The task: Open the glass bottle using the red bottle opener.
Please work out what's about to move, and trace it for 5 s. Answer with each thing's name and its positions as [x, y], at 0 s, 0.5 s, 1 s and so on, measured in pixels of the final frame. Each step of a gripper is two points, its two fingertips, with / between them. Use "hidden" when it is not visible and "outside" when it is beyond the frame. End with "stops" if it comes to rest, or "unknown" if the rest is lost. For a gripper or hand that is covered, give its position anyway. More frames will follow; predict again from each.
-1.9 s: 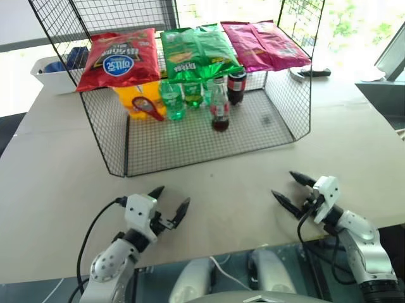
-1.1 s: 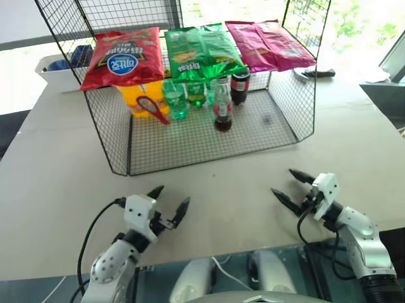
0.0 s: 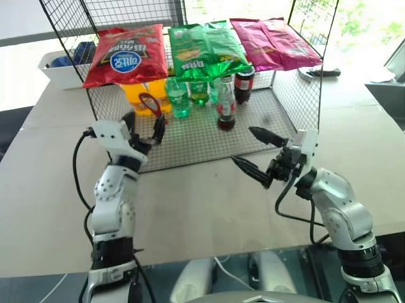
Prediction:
red bottle opener: [153, 107] [153, 106] [153, 100] [151, 102] [161, 103] [163, 104] [177, 112] [207, 120] [225, 140] [237, 143] [252, 141]
left gripper: [134, 112]/[163, 114] [139, 104]/[166, 105] [147, 102]/[156, 102] [150, 106]/[154, 107] [158, 107]/[162, 109] [159, 108]/[163, 110] [175, 116]/[179, 119] [203, 124]/[206, 126] [218, 142]/[220, 145] [217, 143]/[222, 147] [211, 136]/[220, 142]
right gripper: [231, 156]/[249, 128] [228, 157]/[247, 128] [227, 158]/[246, 129] [228, 158]/[247, 129] [228, 158]/[247, 129] [229, 159]/[248, 132] [231, 160]/[250, 133] [234, 169]/[249, 146] [237, 184]/[239, 166] [240, 182]/[240, 167] [247, 172]/[249, 163]

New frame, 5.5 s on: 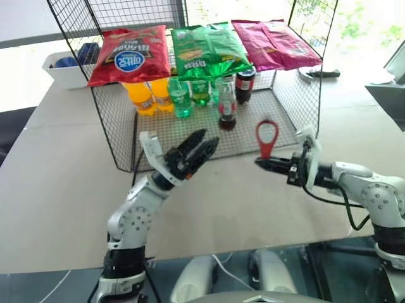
red bottle opener: [267, 139] [289, 108] [285, 103] [269, 111] [264, 113] [292, 102] [297, 97] [294, 100] [293, 99] [275, 108] [243, 130]
glass cola bottle: [227, 105] [227, 105] [227, 105] [227, 104] [233, 103] [230, 139] [231, 155] stops
red metal bottle cap: [228, 78] [227, 77] [228, 77] [226, 77] [230, 75] [229, 111] [232, 131] [232, 133] [232, 133] [234, 132] [236, 132]
left gripper: [206, 129]/[218, 138] [202, 110]/[225, 120] [212, 98]/[236, 109] [220, 94]/[243, 103] [226, 96]/[248, 105] [226, 131]/[248, 147] [228, 139]/[250, 161] [231, 125]/[252, 152] [231, 128]/[251, 156] [232, 131]/[247, 148] [233, 133]/[245, 144]
right gripper: [255, 162]/[258, 159] [276, 124]/[280, 122] [271, 119]/[276, 117] [259, 124]/[264, 121] [255, 125]/[260, 123] [282, 113]/[287, 111] [286, 110]/[292, 108] [284, 112]/[290, 110] [283, 111]/[289, 109] [269, 118]/[275, 115] [247, 132]/[249, 127]

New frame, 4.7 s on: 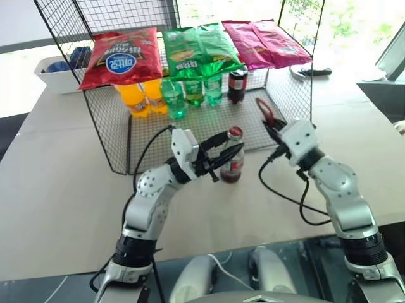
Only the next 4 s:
red bottle opener: [266, 113] [244, 133] [244, 135] [248, 130] [254, 121] [257, 114] [258, 124] [260, 126] [270, 145]
red metal bottle cap: [235, 131] [236, 133] [237, 134] [238, 134] [241, 134] [222, 225] [170, 251] [161, 249] [165, 249]
left gripper: [232, 132]/[244, 143] [233, 133]/[245, 145] [234, 134]/[246, 146] [235, 134]/[247, 146] [238, 133]/[251, 145] [233, 134]/[247, 145] [232, 133]/[247, 146] [230, 130]/[250, 155] [219, 138]/[239, 163]
right gripper: [263, 121]/[268, 118] [249, 134]/[250, 128] [252, 133]/[253, 128] [257, 122]/[258, 116] [264, 105]/[266, 99] [263, 101]/[266, 94] [251, 135]/[256, 133] [252, 137]/[258, 134] [263, 156]/[281, 146]

